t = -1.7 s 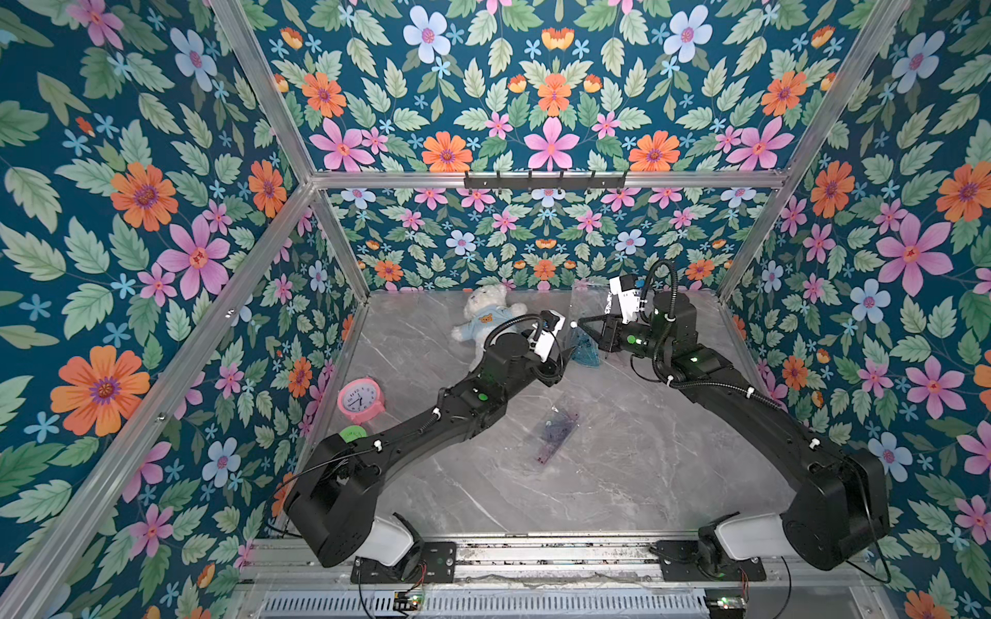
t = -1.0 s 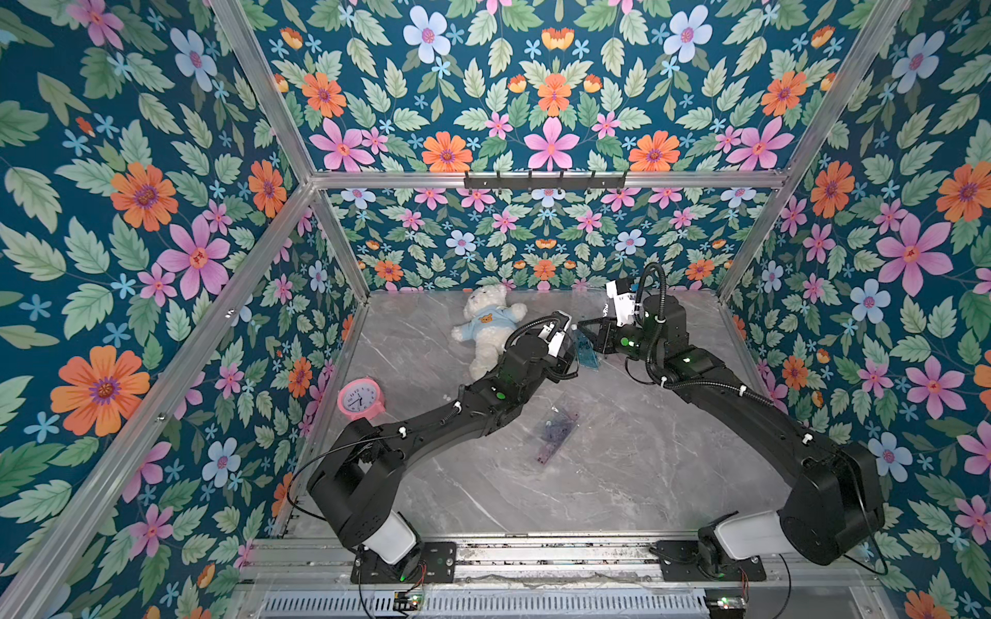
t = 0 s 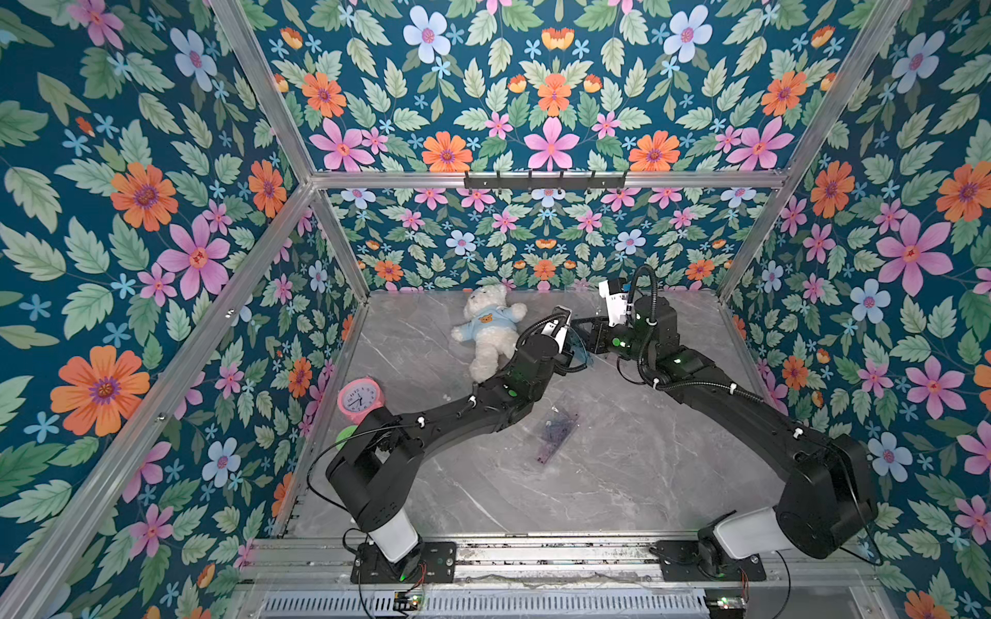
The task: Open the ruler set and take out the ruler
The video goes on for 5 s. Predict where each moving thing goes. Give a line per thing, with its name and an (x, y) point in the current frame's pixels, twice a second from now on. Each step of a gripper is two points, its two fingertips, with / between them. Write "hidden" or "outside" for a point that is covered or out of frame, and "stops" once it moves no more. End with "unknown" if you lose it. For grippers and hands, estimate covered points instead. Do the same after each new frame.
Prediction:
robot's left gripper: (553, 327)/(567, 333) (563, 331)/(564, 332) (558, 335)/(559, 336) (552, 335)/(554, 336) (548, 338)/(549, 339) (553, 335)/(554, 335) (555, 330)/(566, 337) (557, 331)/(567, 336) (560, 336)/(561, 337) (540, 333)/(541, 333) (537, 324)/(546, 328)
robot's right gripper: (571, 324)/(572, 324) (569, 325)/(570, 325) (568, 328)/(569, 328) (571, 331)/(572, 331) (572, 334)/(573, 334) (572, 330)/(573, 330) (570, 329)/(571, 329) (571, 330)/(572, 330) (568, 331)/(568, 331) (566, 342)/(566, 342) (568, 346)/(569, 345)

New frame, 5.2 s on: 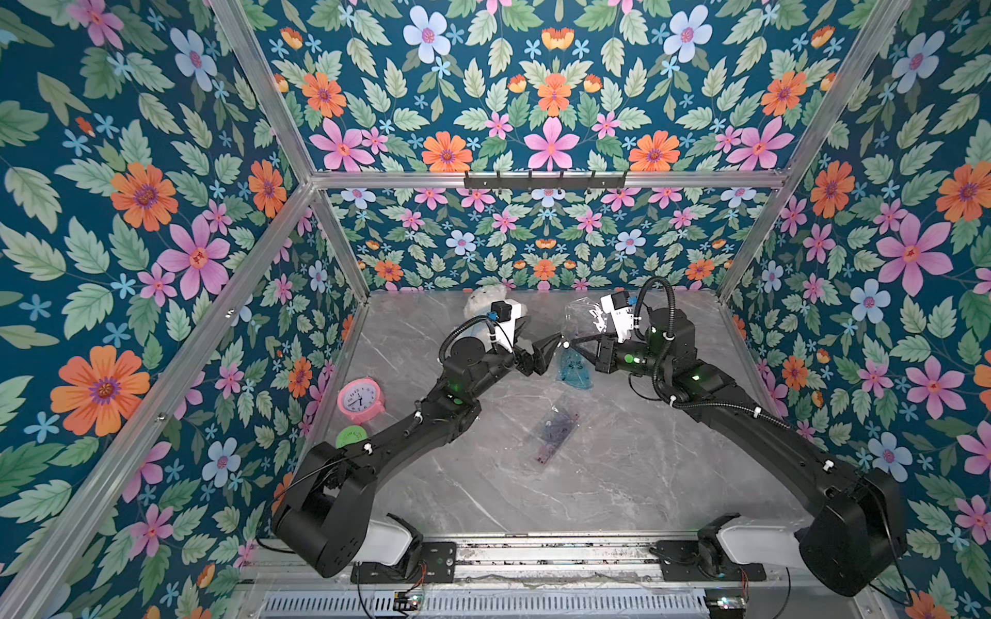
robot's left gripper: (530, 318)/(559, 334) (542, 328)/(569, 355) (556, 334)/(569, 348) (562, 337)/(563, 338) (560, 337)/(562, 338) (561, 335)/(562, 336) (563, 336)/(564, 337) (540, 323)/(568, 343) (546, 324)/(570, 347) (534, 321)/(559, 339) (542, 319)/(559, 334)

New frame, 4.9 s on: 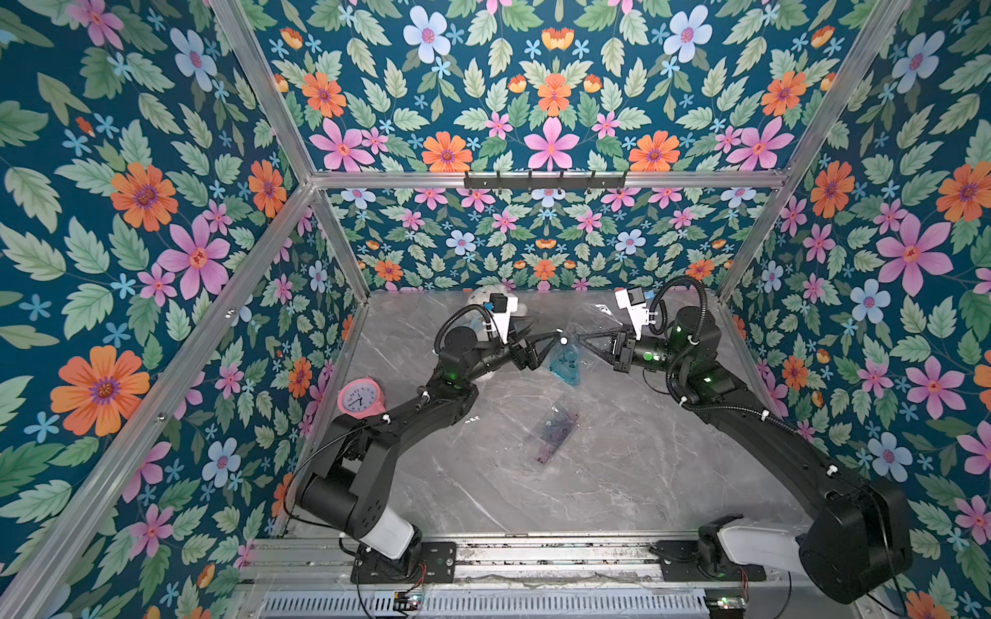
clear pouch of teal ruler set: (568, 350) (567, 351) (565, 353) (565, 352) (563, 349) (560, 346) (558, 346) (551, 344) stops
teal protractor: (565, 367) (564, 368) (562, 370) (562, 369) (560, 365) (557, 359) (556, 358) (548, 352) stops
teal triangle ruler: (567, 367) (565, 368) (564, 370) (564, 369) (562, 365) (558, 359) (556, 358) (548, 352) stops
robot's left gripper: (539, 318)/(558, 333) (558, 327)/(561, 340) (560, 335)/(561, 339) (560, 335)/(560, 336) (559, 333)/(560, 333) (554, 328)/(554, 329) (558, 333)/(559, 334) (552, 335)/(553, 336) stops
robot's right gripper: (579, 338)/(579, 338) (578, 339)/(579, 339) (578, 339)/(578, 339) (578, 337)/(578, 337) (579, 335)/(583, 332) (589, 329)/(598, 326) (571, 320)/(575, 319) (571, 324)/(579, 322) (580, 324)/(582, 324) (556, 322)/(558, 322) (551, 327)/(557, 327)

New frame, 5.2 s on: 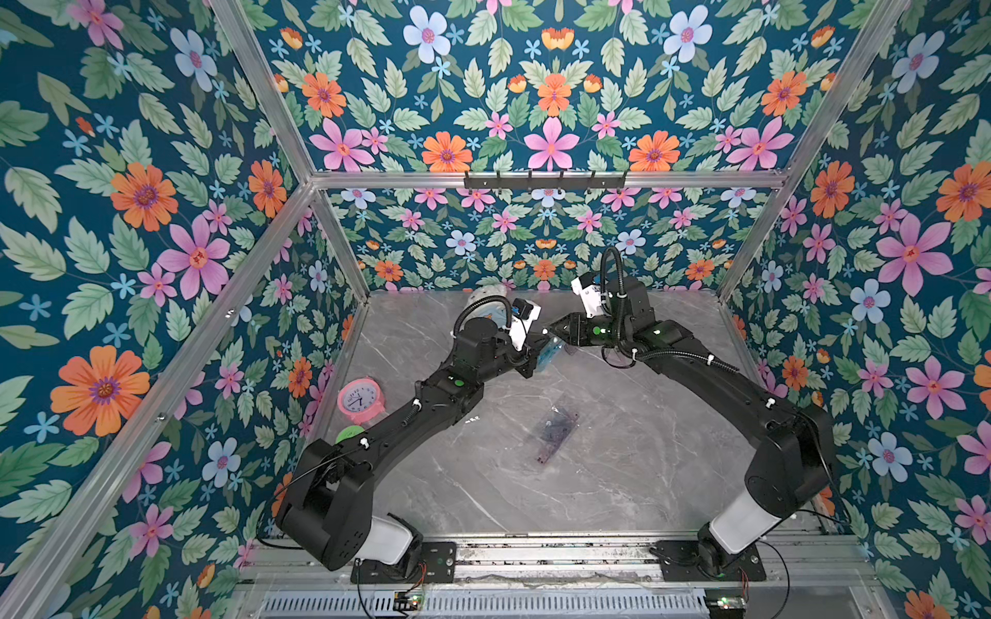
clear pouch of teal ruler set: (548, 347) (547, 345) (548, 347) (548, 350) (546, 351) (544, 349) (544, 348) (545, 350) (543, 344) (528, 333) (535, 344)
teal protractor: (547, 353) (545, 351) (548, 351) (548, 353) (546, 354) (544, 352) (544, 352) (546, 354) (549, 349) (578, 351) (582, 361)
teal triangle ruler: (547, 353) (545, 351) (548, 351) (548, 353) (546, 354) (544, 352) (544, 352) (545, 354) (541, 347) (528, 336) (535, 347)
robot's left gripper: (550, 337)/(551, 338) (546, 335)/(547, 335) (551, 342)/(552, 343) (546, 342)/(547, 343) (548, 344)/(549, 344) (543, 339)/(544, 340) (542, 337)/(542, 338) (541, 339)/(542, 339) (534, 340)/(535, 340) (516, 321)/(517, 322) (537, 325)/(538, 326)
robot's right gripper: (551, 327)/(558, 327) (552, 326)/(559, 328) (550, 329)/(557, 332) (544, 335)/(550, 338) (544, 340)/(547, 342) (549, 344)/(552, 345) (547, 349)/(552, 352) (551, 350)/(551, 350) (560, 342)/(561, 342) (588, 340)/(589, 341) (597, 362)/(597, 362)

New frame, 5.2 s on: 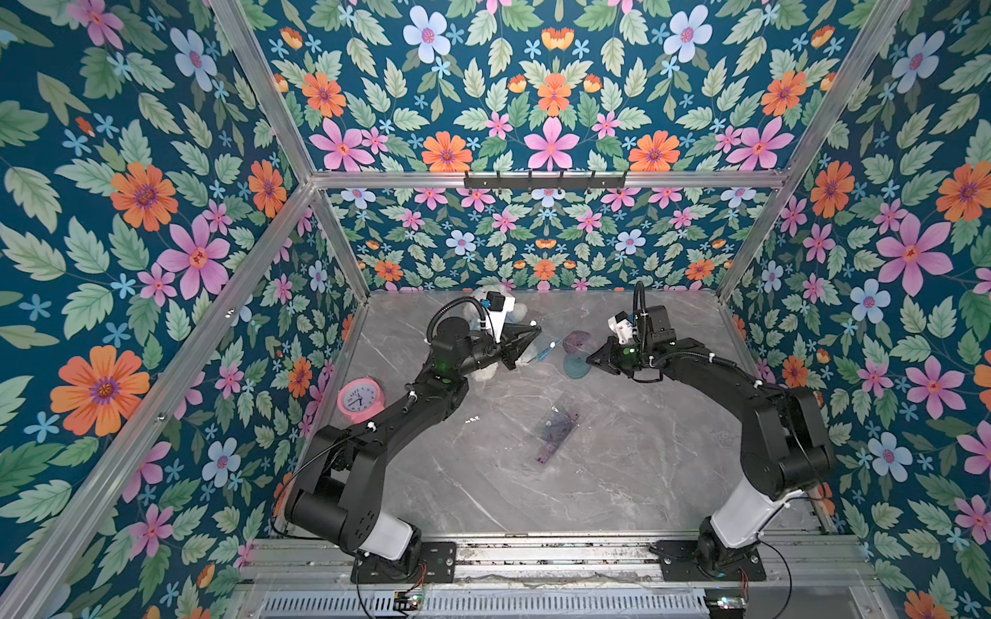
clear pouch of teal ruler set: (540, 350) (540, 350) (540, 350) (533, 348) (525, 346) (517, 344) (518, 341) (530, 340) (542, 340) stops
teal triangle ruler: (540, 353) (540, 353) (540, 353) (533, 351) (525, 349) (517, 347) (518, 344) (530, 344) (542, 345) stops
clear pouch with purple ruler: (553, 435) (553, 435) (553, 435) (541, 443) (530, 451) (519, 460) stops
robot's left gripper: (539, 328)/(540, 328) (539, 330)/(539, 331) (538, 330)/(539, 330) (534, 328)/(535, 328) (521, 325)/(521, 325) (511, 330)/(512, 331) (507, 333)/(508, 333) (540, 329)/(541, 329) stops
robot's right gripper: (588, 360)/(589, 361) (584, 363)/(585, 363) (583, 369)/(588, 373) (587, 371)/(598, 379) (567, 410)/(581, 414) (527, 424)/(540, 426) (544, 392)/(557, 393) (556, 356)/(556, 356) (536, 356)/(543, 356) (530, 358)/(539, 358) (530, 358)/(535, 359)

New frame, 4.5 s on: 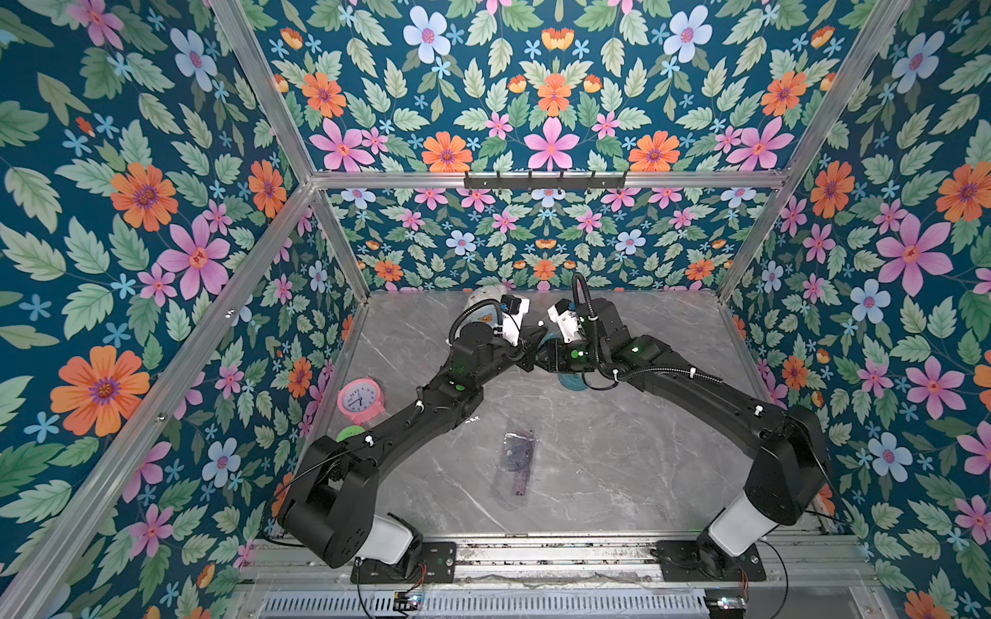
clear pouch of teal ruler set: (543, 340) (543, 340) (543, 340) (544, 340) (543, 334) (531, 325) (532, 327) (533, 330) (533, 331) (535, 331) (544, 335)
teal triangle ruler: (543, 345) (543, 345) (543, 345) (544, 345) (545, 347) (567, 359) (608, 368) (646, 378) (660, 382) stops
robot's left gripper: (547, 328)/(548, 329) (547, 329)/(548, 329) (546, 330)/(547, 331) (544, 330)/(545, 330) (538, 328)/(539, 329) (522, 320)/(522, 321) (522, 318)/(523, 318) (525, 321)/(526, 321) (527, 323)/(528, 323) stops
robot's right gripper: (530, 358)/(539, 358) (530, 358)/(535, 359) (533, 358)/(533, 358) (539, 354)/(539, 354) (550, 354)/(551, 354) (571, 367)/(572, 367) (616, 390)/(616, 390) (648, 389)/(648, 389) (657, 389)/(658, 389) (657, 384)/(661, 392) (622, 342)/(627, 346)

